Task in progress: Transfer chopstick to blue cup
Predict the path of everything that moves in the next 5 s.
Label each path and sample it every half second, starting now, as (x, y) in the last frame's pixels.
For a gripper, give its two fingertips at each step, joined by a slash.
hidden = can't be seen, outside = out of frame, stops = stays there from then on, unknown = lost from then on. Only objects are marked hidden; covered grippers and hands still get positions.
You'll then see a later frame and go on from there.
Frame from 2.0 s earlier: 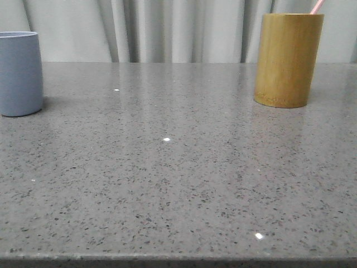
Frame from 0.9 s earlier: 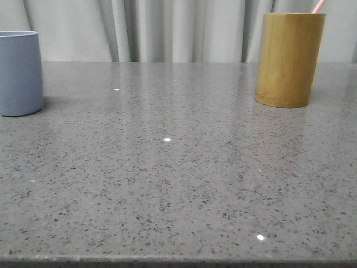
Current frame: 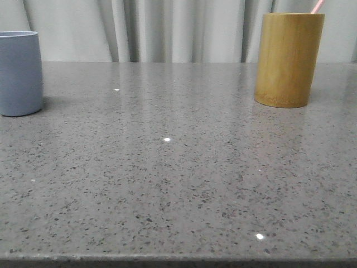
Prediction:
blue cup: (13, 73) (13, 73) (13, 73) (13, 73) (13, 73) (28, 69) (107, 50) (161, 52) (171, 72) stops
black gripper: outside outside outside outside (0, 42)/(8, 39) outside outside (132, 31)/(141, 27) (144, 51)/(155, 48) (139, 44)/(160, 42) (132, 28)/(172, 30)

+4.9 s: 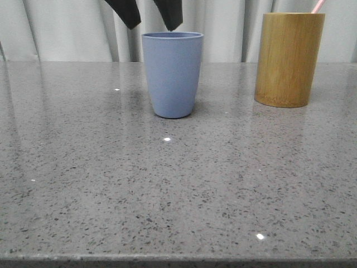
pink chopstick: (304, 32) (304, 32) (304, 32) (304, 32) (304, 32) (304, 32) (304, 32) (304, 32) (319, 16) hidden hidden
bamboo holder: (288, 60) (288, 60) (288, 60) (288, 60) (288, 60) (288, 60) (288, 60) (288, 60) (293, 59) stops

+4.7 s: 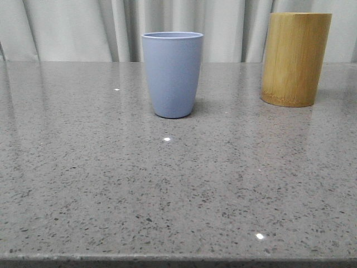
pink chopstick: hidden hidden hidden (193, 29) (190, 40) stops

